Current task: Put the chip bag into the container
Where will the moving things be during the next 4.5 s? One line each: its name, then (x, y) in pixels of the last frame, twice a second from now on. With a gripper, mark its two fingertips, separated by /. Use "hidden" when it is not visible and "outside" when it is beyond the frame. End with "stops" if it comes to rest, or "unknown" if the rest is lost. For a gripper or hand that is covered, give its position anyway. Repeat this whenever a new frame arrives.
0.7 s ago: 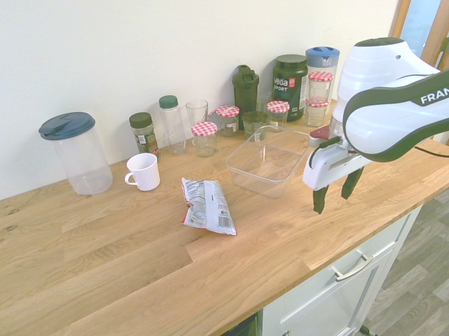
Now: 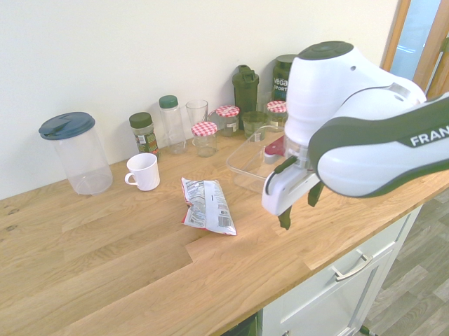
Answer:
red and white chip bag: (208, 206) hidden hidden hidden hidden hidden hidden (222, 144) (238, 134) (255, 125)
robot gripper: (286, 229)/(311, 206) (234, 250)/(256, 223) (189, 258)/(209, 230) (176, 239)/(194, 211) (186, 228)/(199, 204) (195, 221)/(202, 209) (202, 215)/(205, 209) (214, 174)/(218, 169) (242, 134)/(246, 131) (261, 125)/(265, 121)

